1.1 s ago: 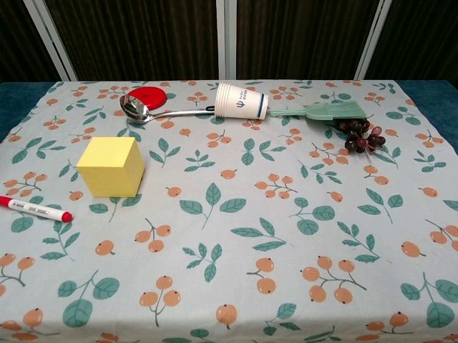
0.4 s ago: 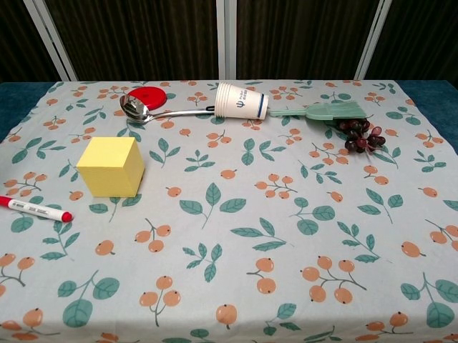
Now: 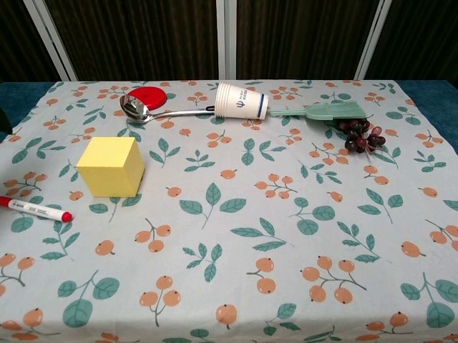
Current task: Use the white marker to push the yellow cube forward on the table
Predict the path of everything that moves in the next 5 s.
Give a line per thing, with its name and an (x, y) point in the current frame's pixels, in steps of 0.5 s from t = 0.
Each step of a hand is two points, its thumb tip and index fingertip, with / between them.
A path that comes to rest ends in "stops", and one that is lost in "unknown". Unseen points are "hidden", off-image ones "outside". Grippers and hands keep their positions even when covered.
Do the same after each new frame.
white marker with red cap: (33, 209) (33, 209) (33, 209) (33, 209) (33, 209) (34, 208) (36, 207) (22, 189) (13, 177) (54, 166) (102, 167)
yellow cube: (111, 166) (111, 166) (111, 166) (111, 166) (111, 166) (111, 166) (111, 166) (111, 166) (111, 166) (114, 166) (159, 169)
five-fingered robot hand: (0, 170)/(10, 133) (21, 204)/(42, 172) (15, 214)/(29, 189) (15, 213)/(29, 191) (17, 215)/(31, 196) (22, 213)/(32, 200) (23, 212)/(26, 201) (8, 197)/(11, 185) (0, 184)/(4, 171) (48, 173)/(52, 161) (94, 174)/(97, 162)

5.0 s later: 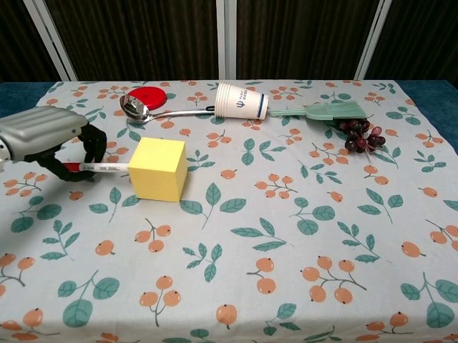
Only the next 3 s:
white marker with red cap: (102, 167) (137, 170) (149, 175) (172, 174) (198, 167) (180, 161) (117, 172)
yellow cube: (159, 169) (194, 173) (210, 174) (234, 169) (261, 162) stops
five-fingered robot hand: (94, 174)/(97, 162) (125, 176)/(129, 165) (138, 182)/(142, 170) (162, 180)/(166, 169) (190, 172)/(193, 161) (172, 168)/(176, 156) (107, 179)/(112, 167)

